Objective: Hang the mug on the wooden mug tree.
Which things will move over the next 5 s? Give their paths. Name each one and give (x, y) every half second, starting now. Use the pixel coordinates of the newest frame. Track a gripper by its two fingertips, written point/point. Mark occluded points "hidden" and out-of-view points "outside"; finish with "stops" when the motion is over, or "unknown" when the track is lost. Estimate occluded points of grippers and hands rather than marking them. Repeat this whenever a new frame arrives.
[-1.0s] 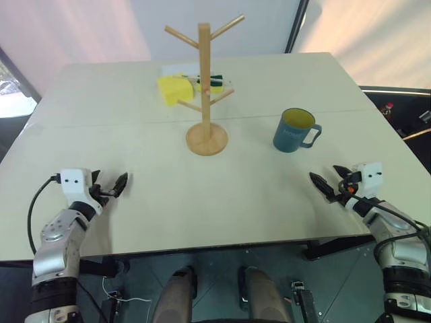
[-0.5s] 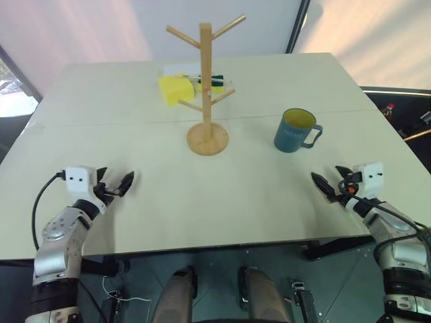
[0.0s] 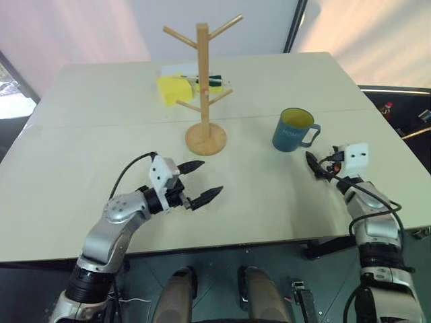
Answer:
blue mug with yellow interior: (296, 131) (296, 131) (292, 135) (288, 140) (247, 136) (211, 121) (193, 116) (191, 114) (191, 114) (198, 115) (201, 115)
left gripper: (205, 162)/(224, 186) (218, 164)/(235, 192) (215, 161)/(233, 189) (213, 158)/(231, 186) (173, 141)/(196, 164) (147, 130)/(172, 150) (139, 121)/(165, 141) (137, 116)/(162, 136) (140, 116)/(164, 137) (138, 115)/(162, 135) (137, 114)/(162, 135)
right gripper: (306, 151)/(334, 146) (306, 145)/(334, 140) (303, 143)/(321, 138) (301, 141)/(308, 137) (259, 127)/(264, 121) (221, 107)/(224, 101) (201, 101)/(205, 94) (199, 100)/(202, 93) (199, 100)/(202, 93) (205, 97)/(214, 86) (220, 90)/(237, 74)

